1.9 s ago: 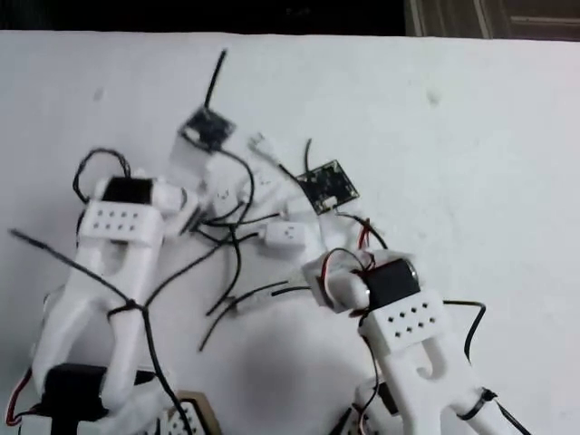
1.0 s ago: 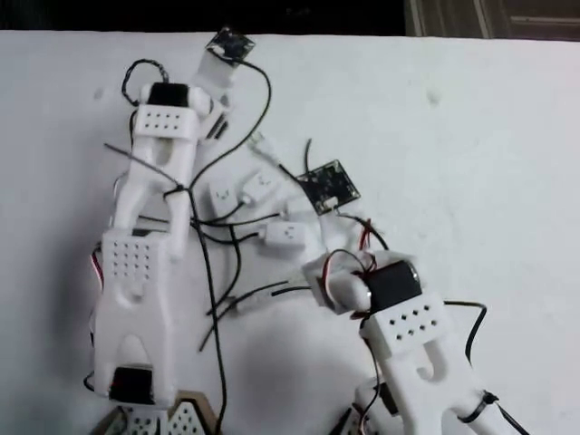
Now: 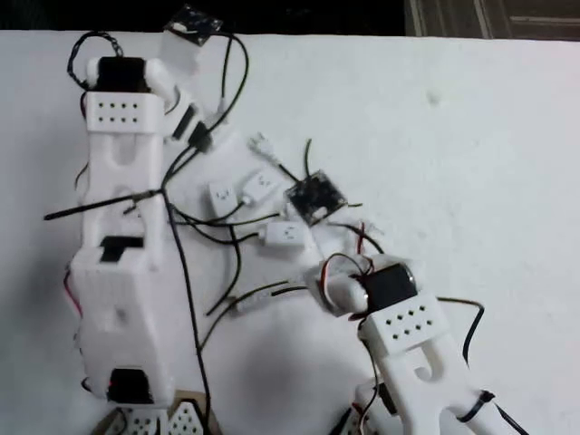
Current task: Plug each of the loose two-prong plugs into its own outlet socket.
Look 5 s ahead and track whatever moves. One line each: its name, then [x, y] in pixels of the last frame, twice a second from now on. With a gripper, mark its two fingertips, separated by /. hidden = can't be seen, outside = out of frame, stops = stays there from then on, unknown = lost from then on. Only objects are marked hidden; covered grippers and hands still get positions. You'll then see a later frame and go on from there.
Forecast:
white two-prong plug with black cord: [288, 283] [288, 283] [287, 280] [280, 265] [274, 250] [266, 239] [253, 248] [239, 261] [224, 276] [232, 296] [272, 276]
left gripper: [179, 129]/[210, 150] [155, 181]/[187, 206] [136, 223]/[168, 251] [134, 227]/[166, 258] [133, 232]/[164, 264] [135, 235]/[167, 265] [155, 229]/[191, 243] [174, 229]/[209, 238] [192, 233]/[224, 245] [210, 250]/[230, 286] [182, 237]/[211, 255]
right gripper: [306, 290]/[318, 266] [305, 290]/[312, 266] [303, 288]/[307, 264] [299, 276]/[306, 254] [295, 264]/[305, 244] [285, 255]/[298, 237] [250, 259]/[268, 244] [231, 269]/[250, 255] [223, 282]/[240, 268] [222, 286]/[239, 274] [261, 258]/[280, 247]

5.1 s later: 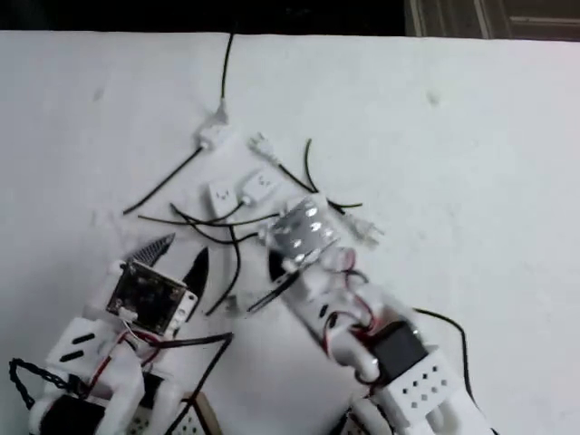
white two-prong plug with black cord: [281, 269] [324, 240] [350, 230] [372, 222] stops
white outlet socket with black cord: [295, 209] [295, 209] [295, 209] [295, 209] [295, 209] [295, 209] [295, 209] [295, 209] [295, 209] [291, 208] [261, 223]
left gripper: [174, 234]/[206, 247] [181, 207]/[211, 224] [207, 192]/[236, 216] [231, 183]/[259, 207] [269, 182]/[292, 204] [289, 187]/[305, 216] [293, 188]/[303, 218] [295, 190]/[304, 218] [294, 190]/[304, 219] [292, 193]/[301, 219] [257, 209]/[270, 234]
right gripper: [271, 250]/[290, 240] [320, 220]/[339, 215] [347, 211]/[366, 208] [372, 204]/[390, 203] [378, 202]/[396, 202] stops

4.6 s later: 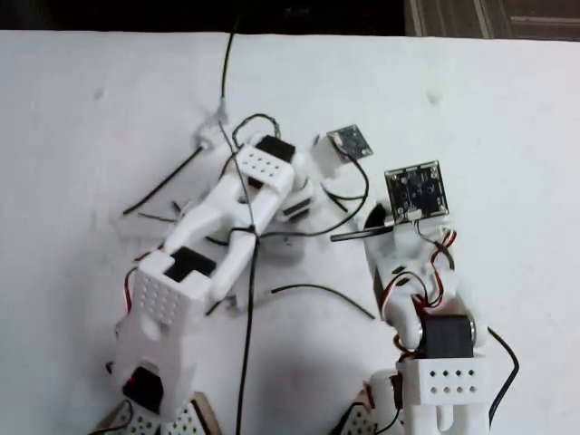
white two-prong plug with black cord: [379, 220] [376, 221] [374, 222] [369, 223] [365, 225] [360, 227] stops
white outlet socket with black cord: [290, 208] [253, 227] [217, 246] [211, 269] [213, 272] [215, 271] [218, 269] [220, 267] [216, 267] [221, 269] [214, 266]
left gripper: [292, 194]/[300, 218] [248, 213]/[262, 237] [204, 232]/[224, 256] [178, 241]/[204, 270] [178, 242]/[205, 270] [183, 242]/[212, 267] [189, 245]/[218, 271] [196, 251]/[222, 281] [200, 248]/[223, 275] [214, 254]/[238, 280] [208, 247]/[233, 273]
right gripper: [379, 202]/[397, 202] [376, 203]/[394, 203] [374, 203]/[392, 203] [368, 204]/[387, 204] [363, 206]/[382, 205] [359, 208]/[378, 206] [356, 209]/[375, 207] stops

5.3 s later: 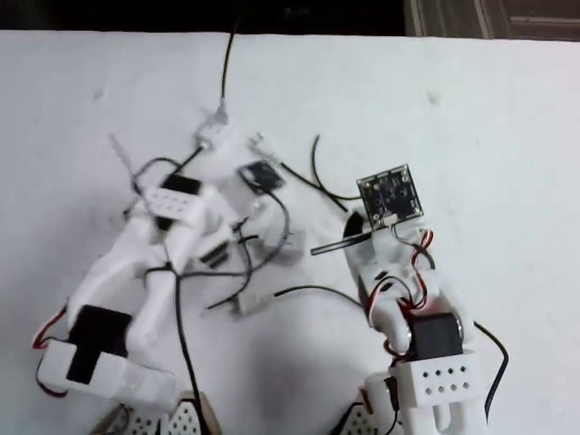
white two-prong plug with black cord: [357, 229] [357, 229] [357, 229] [357, 229] [357, 229] [357, 229] [357, 229] [357, 229] [351, 233] [323, 251] [262, 263]
white outlet socket with black cord: [207, 263] [195, 275] stops
left gripper: [201, 240]/[225, 266] [186, 263]/[212, 293] [172, 237]/[198, 259] [169, 243]/[194, 269] [190, 274]/[220, 310] [188, 276]/[216, 310] [186, 281]/[211, 314] [179, 263]/[205, 293] [174, 253]/[201, 280] [135, 232]/[157, 253] [106, 252]/[131, 265]
right gripper: [354, 210]/[373, 208] [354, 210]/[373, 208] [354, 210]/[373, 208] [354, 210]/[373, 208] [354, 210]/[373, 208] [354, 210]/[373, 208] [354, 210]/[373, 208] [354, 210]/[373, 208] [347, 215]/[366, 211] [315, 234]/[334, 227] [255, 255]/[271, 244]

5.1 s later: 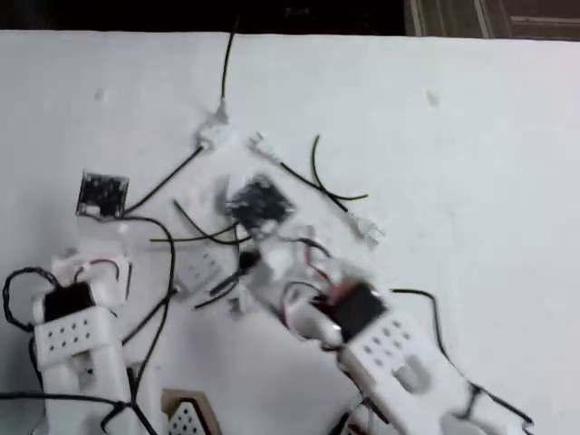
white two-prong plug with black cord: [248, 265] [219, 260] [204, 257] [201, 258] [201, 258] [204, 256] [207, 256] [205, 256] [208, 258] stops
white outlet socket with black cord: [192, 275] [192, 277] [192, 277] [192, 277] [193, 278] [193, 280] [194, 281] [194, 282] [201, 290] stops
left gripper: [101, 258]/[129, 270] [92, 276]/[120, 284] [89, 283]/[116, 290] [89, 283]/[116, 290] [89, 283]/[116, 290] [89, 283]/[116, 290] [89, 283]/[116, 290] [89, 283]/[116, 290] [89, 283]/[116, 290] [89, 283]/[116, 290] [99, 276]/[126, 286]
right gripper: [242, 259]/[257, 247] [218, 267]/[232, 253] [207, 270]/[220, 256] [205, 271]/[218, 256] [206, 272]/[219, 257] [208, 273]/[222, 258] [210, 274]/[224, 259] [209, 274]/[222, 259] [212, 277]/[226, 263] [211, 278]/[226, 262] [220, 277]/[238, 255]

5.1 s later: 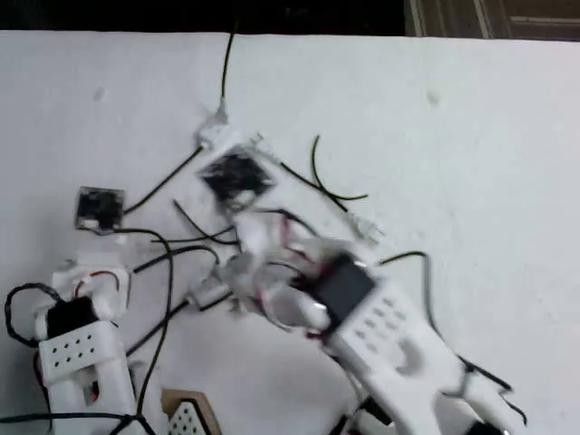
white two-prong plug with black cord: [213, 259] [232, 276] [252, 310] [253, 294] [253, 278] [248, 253] [232, 214] [217, 175] [208, 151] stops
white outlet socket with black cord: [203, 293] [208, 293] [207, 295] [202, 284] [198, 273] [191, 254] [183, 223] [175, 192] [168, 172] stops
left gripper: [101, 274]/[129, 285] [178, 270]/[199, 296] [207, 283]/[225, 310] [201, 271]/[220, 297] [195, 259]/[214, 284] [187, 237]/[207, 261] [174, 201]/[196, 222] [160, 165]/[186, 183] [149, 152]/[177, 171] [149, 194]/[178, 215] [152, 227]/[181, 247]
right gripper: [223, 277]/[241, 254] [314, 279]/[335, 258] [314, 279]/[335, 258] [315, 279]/[337, 258] [317, 279]/[339, 258] [318, 280]/[341, 259] [318, 280]/[340, 260] [317, 281]/[339, 260] [323, 279]/[344, 259] [335, 247]/[357, 229] [343, 217]/[364, 201]

